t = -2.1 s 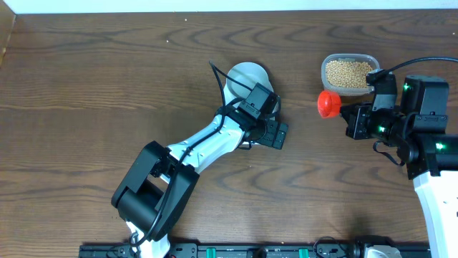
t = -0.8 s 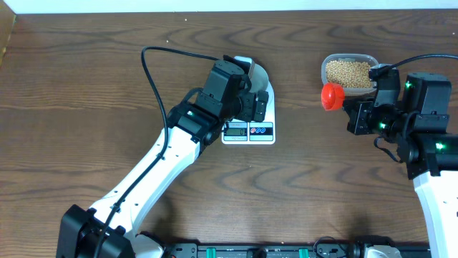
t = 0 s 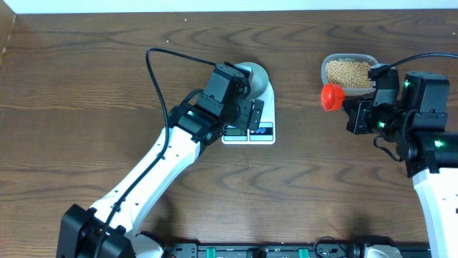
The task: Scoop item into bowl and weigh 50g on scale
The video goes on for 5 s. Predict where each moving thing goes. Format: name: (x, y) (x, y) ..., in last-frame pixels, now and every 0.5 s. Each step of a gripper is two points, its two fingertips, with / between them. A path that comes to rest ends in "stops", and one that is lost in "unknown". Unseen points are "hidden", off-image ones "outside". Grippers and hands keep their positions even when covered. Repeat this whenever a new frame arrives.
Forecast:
red measuring scoop: (334, 98) (333, 100) (333, 100) (333, 100) (334, 100) (336, 99) (337, 98) (354, 87) (356, 83) (367, 77) (368, 72)
robot's left gripper: (227, 97)/(260, 109) (222, 102)/(255, 117) (217, 103)/(251, 121) stops
robot's right gripper: (345, 103)/(345, 103) (344, 104)/(344, 104) (344, 104)/(344, 104) (344, 105)/(344, 105) (344, 105)/(344, 105) (344, 105)/(344, 105) (347, 103)/(347, 103) (364, 94)/(364, 94) (365, 87)/(365, 87) (376, 81)/(376, 81) (376, 76)/(376, 76)

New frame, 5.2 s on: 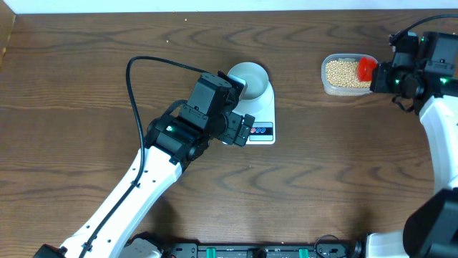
red measuring scoop: (368, 70) (369, 71) (361, 71) (353, 71) (347, 71) (347, 71) (355, 70) (360, 68) (364, 64) (364, 58) (344, 56)
robot's right gripper: (375, 72)/(375, 72) (376, 72)/(376, 72) (364, 73)/(364, 73) (355, 74)/(355, 74) (357, 76)/(357, 76) (358, 78)/(358, 78) (368, 76)/(368, 76) (380, 76)/(380, 76) (379, 77)/(379, 77) (381, 67)/(381, 67) (362, 66)/(362, 66)

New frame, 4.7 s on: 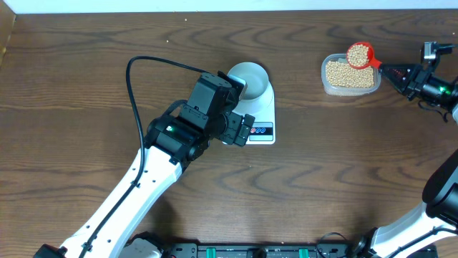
red measuring scoop: (363, 57) (331, 55) (298, 56) (283, 60) (270, 64) (261, 67) (253, 71) (253, 74) (255, 75) (256, 74) (252, 75)
robot's right gripper: (380, 67)/(380, 67) (348, 63)/(348, 63) (316, 62)/(316, 62) (298, 65)/(298, 65) (287, 68)/(287, 68) (277, 70)/(277, 70) (268, 74)/(268, 74) (264, 79)/(264, 79) (268, 78)/(268, 78) (266, 78)/(266, 78) (263, 80)/(263, 80)

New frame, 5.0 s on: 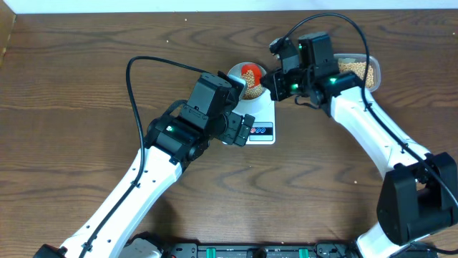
robot's right gripper: (263, 80)/(263, 80) (270, 78)/(270, 78) (269, 78)/(269, 78) (269, 74)/(269, 74) (271, 76)/(271, 76) (272, 76)/(272, 76) (267, 78)/(267, 78) (265, 80)/(265, 80) (266, 79)/(266, 79) (266, 79)/(266, 79) (270, 77)/(270, 77)

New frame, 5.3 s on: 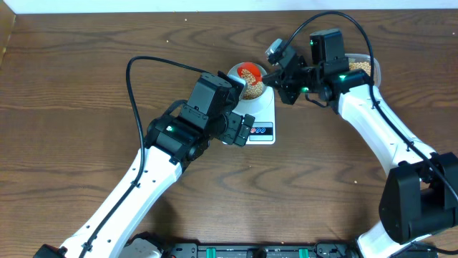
red measuring scoop: (250, 74) (251, 73) (252, 72) (252, 70) (265, 56) (313, 40) (353, 54) (356, 66) (351, 74) (344, 75) (340, 75)
robot's right gripper: (265, 80)/(265, 80) (265, 79)/(265, 79) (266, 79)/(266, 79) (266, 77)/(266, 77) (268, 65)/(268, 65) (328, 49)/(328, 49) (364, 65)/(364, 65) (359, 74)/(359, 74) (357, 80)/(357, 80) (348, 81)/(348, 81) (345, 79)/(345, 79)

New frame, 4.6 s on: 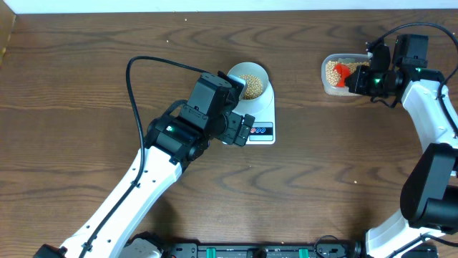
red measuring scoop: (342, 75) (340, 75) (340, 75) (351, 68) (339, 61) (319, 58) (295, 57) (271, 57) (269, 57) (267, 58) (265, 59)
robot's right gripper: (347, 81)/(347, 81) (344, 80)/(344, 80) (351, 80)/(351, 80) (363, 74)/(363, 74) (357, 68)/(357, 68) (326, 61)/(326, 61) (297, 60)/(297, 60) (288, 63)/(288, 63) (285, 64)/(285, 64) (284, 64)/(284, 64) (281, 65)/(281, 65)

